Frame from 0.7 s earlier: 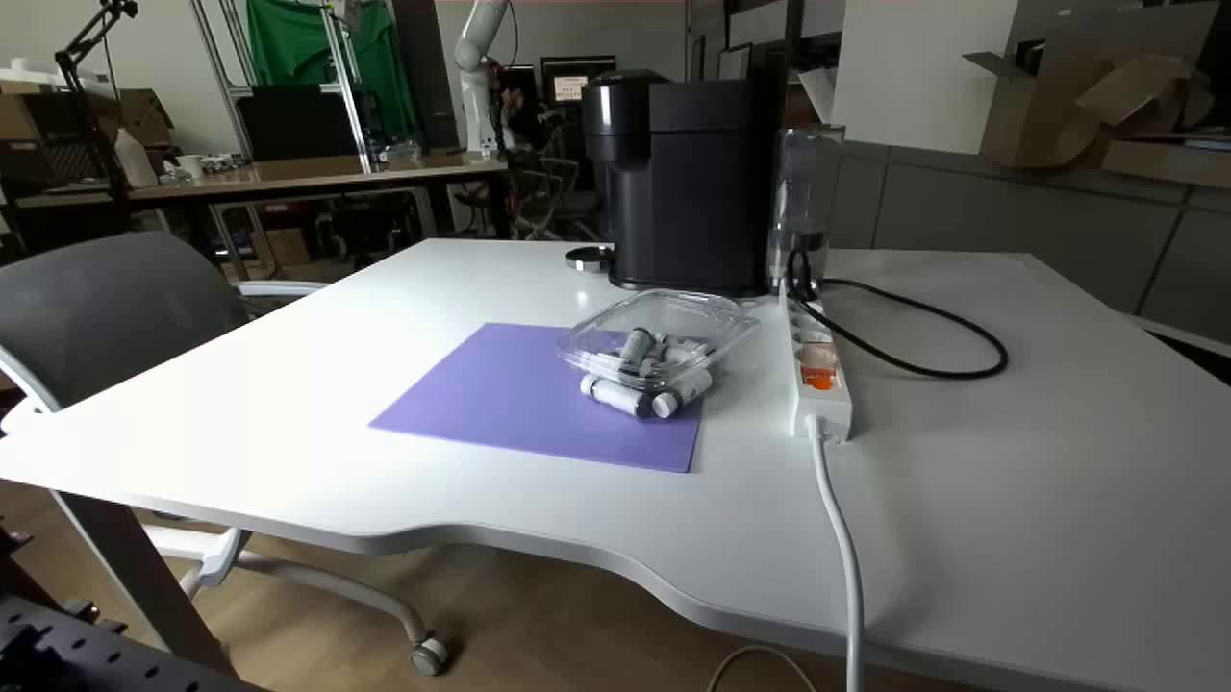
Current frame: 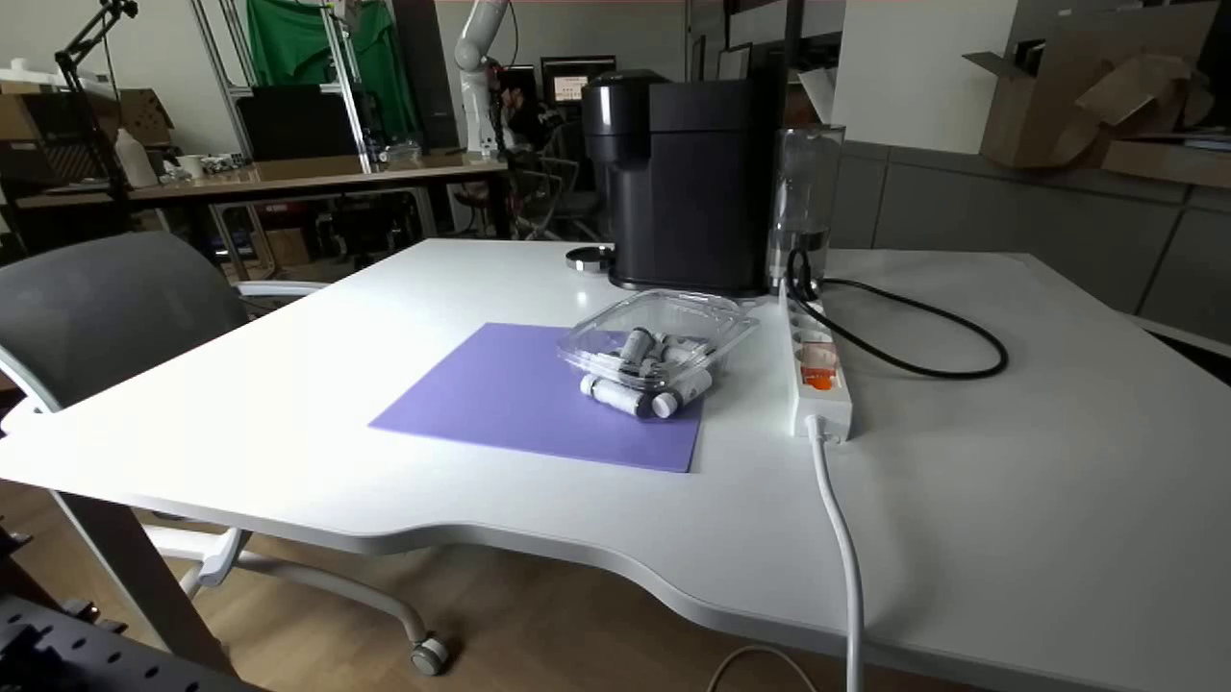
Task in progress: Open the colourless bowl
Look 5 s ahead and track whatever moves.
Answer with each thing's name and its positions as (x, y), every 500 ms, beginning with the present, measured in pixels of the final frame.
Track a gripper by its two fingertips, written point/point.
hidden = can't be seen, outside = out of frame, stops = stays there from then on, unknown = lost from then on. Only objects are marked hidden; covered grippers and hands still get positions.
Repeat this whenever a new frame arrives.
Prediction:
black two-finger gripper: outside outside outside (619, 140)/(739, 133) (621, 145)/(735, 142) (636, 180)/(745, 188) (658, 222)/(765, 239) (667, 262)/(771, 282) (668, 293)/(765, 314) (664, 294)/(757, 315) (661, 301)/(753, 324)

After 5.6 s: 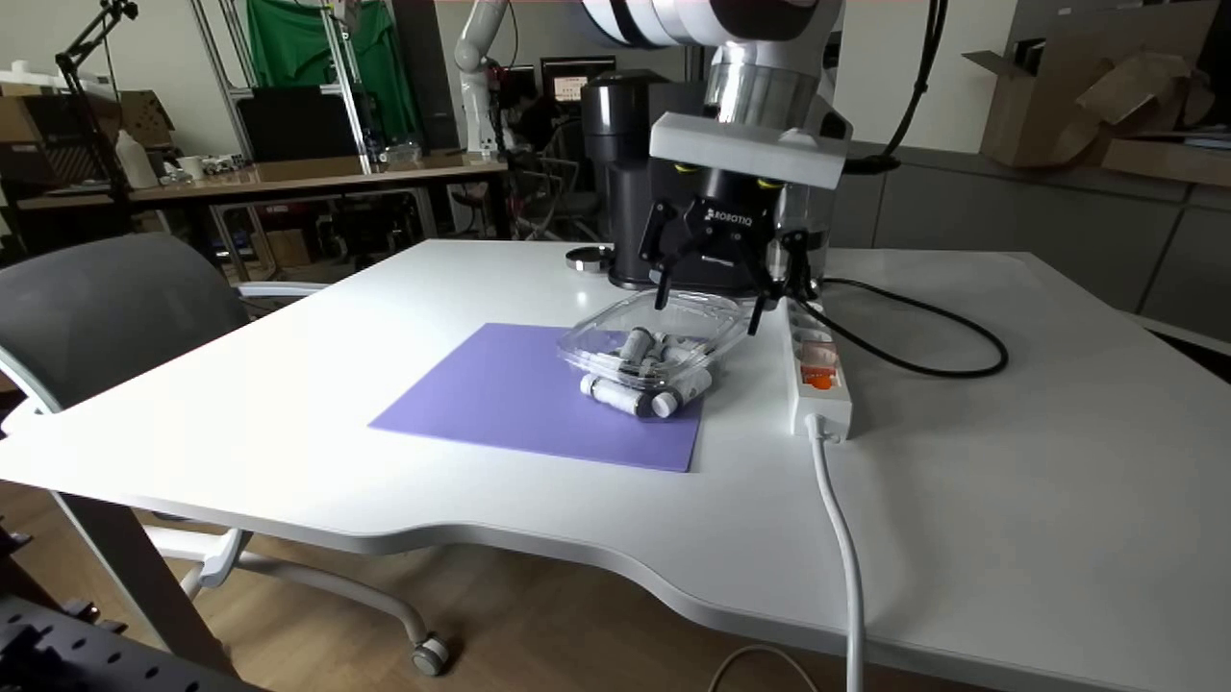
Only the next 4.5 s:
clear plastic bowl with small bottles: (656, 354) (656, 354) (655, 354) (653, 354) (645, 351) (635, 348) stops
clear plastic hinged lid: (658, 329) (658, 329) (656, 327) (653, 324) (635, 315) (612, 302) (583, 285) (548, 288) (509, 296) (486, 332)
black two-finger gripper: (658, 309)/(750, 334) (663, 315)/(752, 338) (659, 310)/(747, 332) (652, 305)/(740, 324) (625, 294)/(712, 312) (593, 286)/(681, 300) (545, 280)/(635, 291) (478, 277)/(570, 287) (434, 296)/(527, 297) (408, 314)/(498, 301)

